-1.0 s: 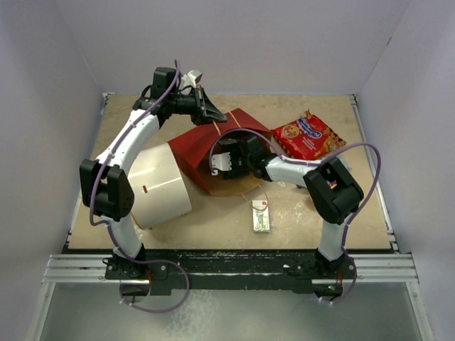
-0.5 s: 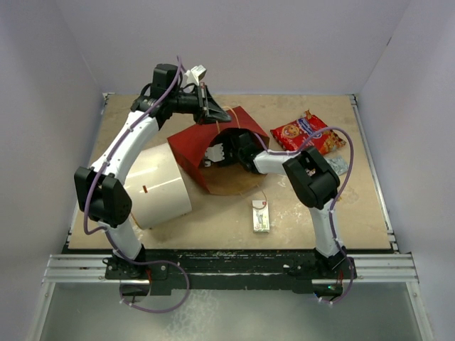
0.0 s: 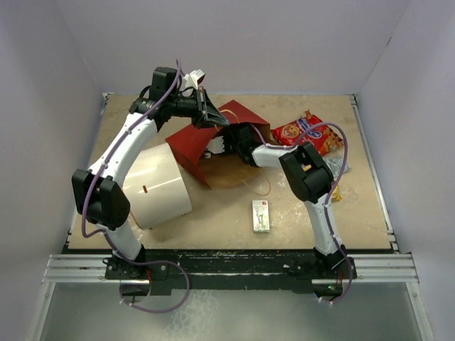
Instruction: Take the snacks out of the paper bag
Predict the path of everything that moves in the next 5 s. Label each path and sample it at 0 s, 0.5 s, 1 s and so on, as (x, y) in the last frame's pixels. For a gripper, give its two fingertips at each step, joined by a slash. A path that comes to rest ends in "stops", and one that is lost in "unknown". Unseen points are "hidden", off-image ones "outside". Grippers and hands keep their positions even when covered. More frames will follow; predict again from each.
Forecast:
red paper bag: (218, 145) (224, 144) (230, 152) (228, 139) (224, 125) stops
small silver snack packet: hidden hidden (232, 141) (260, 117) (286, 108) (302, 124) (327, 151) (340, 167) stops
robot's left gripper: (230, 123)/(230, 123) (230, 116)/(230, 116) (234, 109)/(234, 109) (235, 102)/(235, 102) (208, 88)/(211, 83) (192, 90)/(202, 73) (169, 77)/(182, 62) (184, 87)/(197, 76) (190, 89)/(203, 79) (205, 95)/(218, 86) (181, 97)/(202, 93)
robot's right gripper: (229, 136)/(229, 135) (232, 144)/(232, 144) (236, 151)/(236, 151) (259, 126)/(259, 126) (288, 118)/(288, 118) (293, 120)/(293, 120) (329, 145)/(329, 145) (344, 163)/(344, 163) (326, 151)/(346, 154) (320, 128)/(345, 136) (266, 113)/(291, 111)

